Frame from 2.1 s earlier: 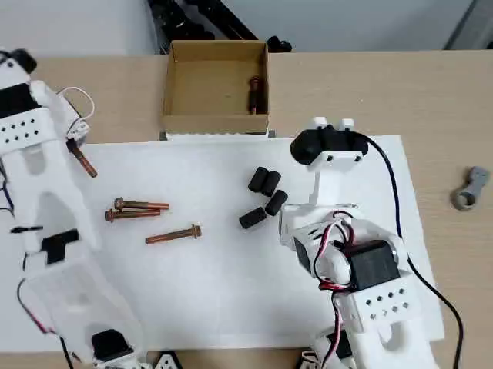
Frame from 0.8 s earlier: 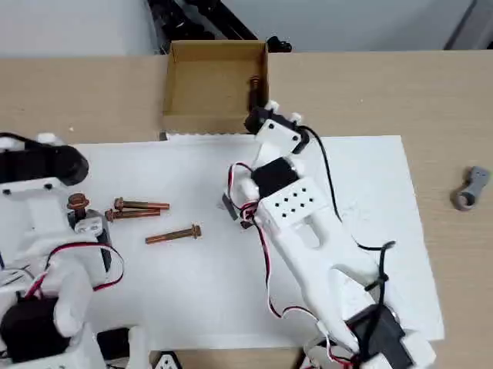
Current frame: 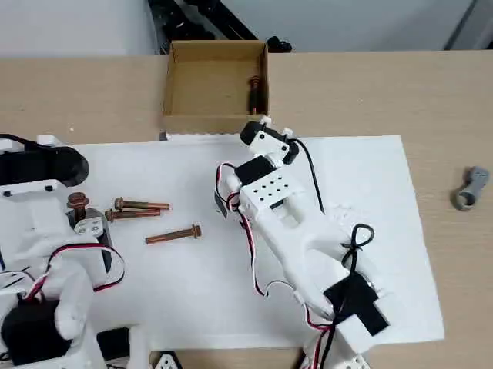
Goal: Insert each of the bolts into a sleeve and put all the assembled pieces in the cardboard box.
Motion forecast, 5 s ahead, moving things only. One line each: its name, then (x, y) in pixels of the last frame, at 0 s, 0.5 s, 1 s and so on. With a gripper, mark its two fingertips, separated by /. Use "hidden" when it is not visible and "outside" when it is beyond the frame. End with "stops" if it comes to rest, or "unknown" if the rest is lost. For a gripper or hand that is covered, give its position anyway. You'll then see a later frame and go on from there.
copper bolt: (79, 213) (79, 213) (79, 211) (78, 209) (67, 213) (56, 218) (78, 189) (100, 161) (132, 137) (157, 149) (175, 171)
black sleeve: (253, 218) (250, 217) (250, 217) (251, 218) hidden hidden hidden hidden (221, 195) (206, 203) (206, 202)
left gripper: (72, 212)/(88, 208) (72, 212)/(88, 208) (71, 210)/(87, 206) (70, 208)/(86, 204) (60, 212)/(76, 208) (49, 217)/(65, 213) (71, 186)/(88, 182) (93, 155)/(111, 150) (125, 129)/(143, 124) (149, 138)/(173, 135) (168, 165)/(187, 162)
right gripper: (220, 206)/(255, 221) (231, 209)/(257, 224) (236, 209)/(257, 226) (241, 210)/(258, 227) (238, 199)/(255, 212) (236, 189)/(253, 197) (228, 194)/(246, 195) (220, 198)/(238, 194) (211, 203)/(230, 194) (197, 209)/(216, 196) (197, 208)/(216, 195)

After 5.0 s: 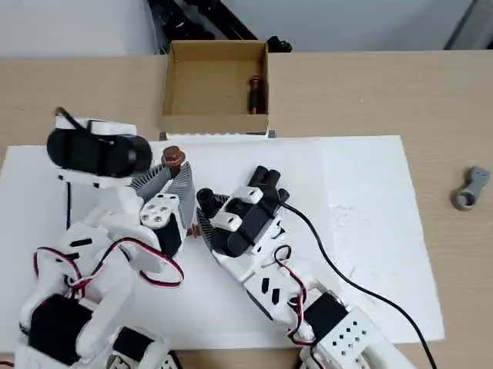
copper bolt: (175, 171) (181, 166) (187, 162) (193, 163) (197, 162) (199, 170) (199, 184) (199, 199) (209, 162) (222, 112) (232, 72)
black sleeve: (206, 202) (207, 202) (208, 202) (208, 202) hidden hidden hidden hidden hidden hidden (231, 67)
left gripper: (168, 165)/(187, 162) (174, 160)/(194, 158) (180, 156)/(201, 154) (186, 157)/(206, 155) (190, 156)/(209, 153) (187, 163)/(210, 160) (180, 175)/(209, 174) (173, 186)/(208, 187) (129, 195)/(167, 191) (77, 203)/(115, 192) (37, 210)/(75, 194)
right gripper: (197, 208)/(216, 195) (198, 208)/(216, 195) (198, 208)/(216, 195) (199, 208)/(217, 195) (199, 208)/(217, 195) (198, 208)/(216, 195) (196, 207)/(214, 195) (194, 207)/(211, 195) (202, 166)/(220, 155) (213, 114)/(231, 107) (222, 74)/(240, 69)

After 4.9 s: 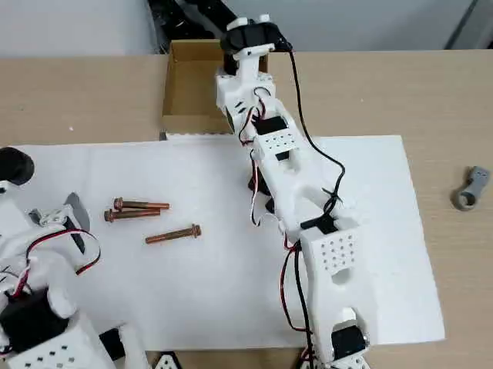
copper bolt: (232, 72) hidden hidden (242, 96) stops
black sleeve: (231, 67) hidden hidden (242, 94) stops
copper bolt: (174, 234) (174, 234) (174, 234) (174, 234) (174, 234) (174, 234) (174, 234) (173, 230) (172, 226) (171, 221) (137, 216)
left gripper: (35, 210)/(74, 193) (48, 212)/(81, 200) (62, 215)/(89, 208) (105, 204)/(120, 201) (153, 213)/(169, 227) (166, 222)/(179, 244) (171, 227)/(180, 248) (173, 223)/(180, 240) (175, 219)/(181, 233) (176, 214)/(181, 226) (137, 214)/(146, 219)
right gripper: (221, 73)/(240, 68) (225, 78)/(244, 73) (228, 84)/(249, 79) (239, 97)/(259, 93) (304, 115)/(324, 114) (327, 155)/(347, 155) (324, 178)/(344, 178) (324, 179)/(344, 179) (324, 181)/(344, 181) (324, 182)/(344, 182) (295, 188)/(319, 191)

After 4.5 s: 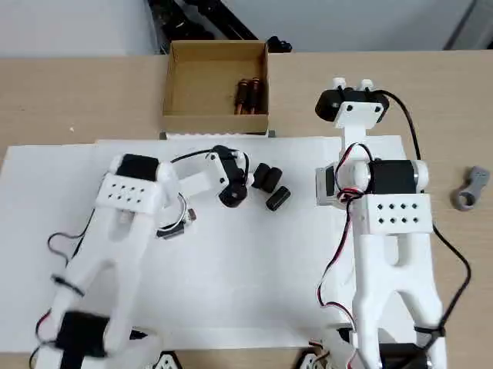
copper bolt: (171, 221) (137, 216) (102, 211) (90, 214) (90, 214) (92, 217) (93, 219) (93, 219) (86, 205) (79, 191) (87, 165)
left gripper: (176, 214)/(181, 226) (137, 214)/(146, 219) (97, 214)/(112, 213) (85, 217)/(100, 215) (85, 217)/(100, 215) (86, 219)/(101, 217) (87, 221)/(102, 219) (87, 221)/(102, 219) (80, 207)/(96, 205) (72, 194)/(89, 191) (80, 167)/(98, 163)
right gripper: (324, 182)/(344, 182) (295, 188)/(319, 191) (265, 193)/(293, 201) (261, 185)/(292, 200) (258, 184)/(290, 203) (259, 182)/(290, 204) (260, 181)/(290, 204) (266, 195)/(290, 215) (270, 178)/(293, 191) (275, 161)/(296, 167) (281, 166)/(303, 166)

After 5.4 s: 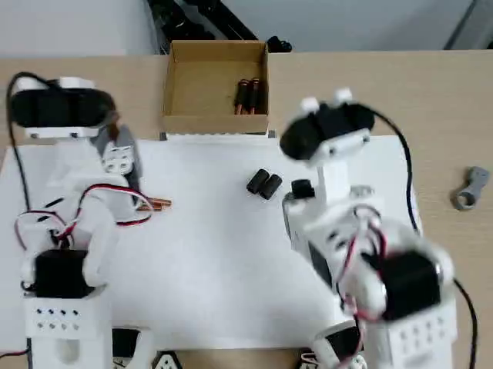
copper bolt: (112, 130) (169, 119) (218, 126) (237, 139) (248, 151) (241, 149) (236, 146) (243, 156) (250, 177) (258, 186) (262, 177)
black sleeve: (303, 191) (279, 198) (259, 197) (249, 200) hidden (249, 201) (249, 201) (249, 201) hidden hidden (262, 179)
left gripper: (106, 128)/(125, 124) (163, 116)/(183, 112) (211, 122)/(233, 120) (230, 133)/(252, 133) (241, 146)/(262, 148) (234, 143)/(255, 145) (230, 140)/(250, 142) (236, 150)/(256, 153) (242, 169)/(260, 170) (226, 172)/(255, 178) (194, 171)/(231, 181)
right gripper: (289, 197)/(313, 192) (266, 199)/(288, 189) (247, 198)/(267, 185) (238, 202)/(256, 187) (239, 202)/(257, 187) (238, 202)/(256, 186) (238, 202)/(256, 186) (239, 203)/(257, 187) (240, 204)/(259, 188) (247, 196)/(267, 182) (251, 173)/(272, 163)

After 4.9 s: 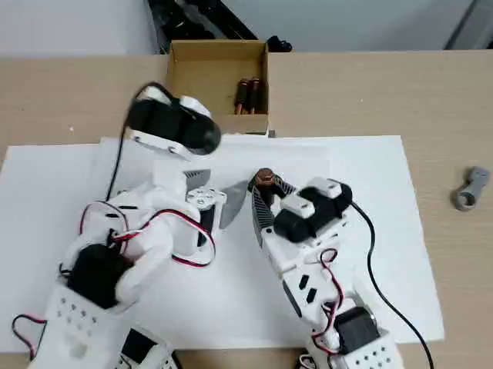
copper bolt: (265, 190) (249, 123) (233, 81) (229, 81) (219, 90) (190, 98) (185, 99) (180, 100) stops
black sleeve: (265, 193) (249, 123) (233, 79) (229, 78) (218, 88) (189, 96) (184, 98) (180, 99) stops
left gripper: (210, 171)/(249, 181) (130, 173)/(158, 177) (72, 182)/(94, 182) (58, 197)/(80, 195) (61, 199)/(83, 197) (67, 199)/(89, 196) (83, 204)/(105, 198) (99, 210)/(120, 200) (108, 214)/(127, 202) (111, 218)/(128, 205) (113, 216)/(127, 207)
right gripper: (253, 188)/(275, 176) (239, 116)/(259, 110) (224, 75)/(242, 71) (219, 80)/(237, 75) (226, 86)/(247, 80) (228, 89)/(250, 82) (233, 95)/(254, 90) (238, 101)/(258, 97) (240, 104)/(260, 100) stops

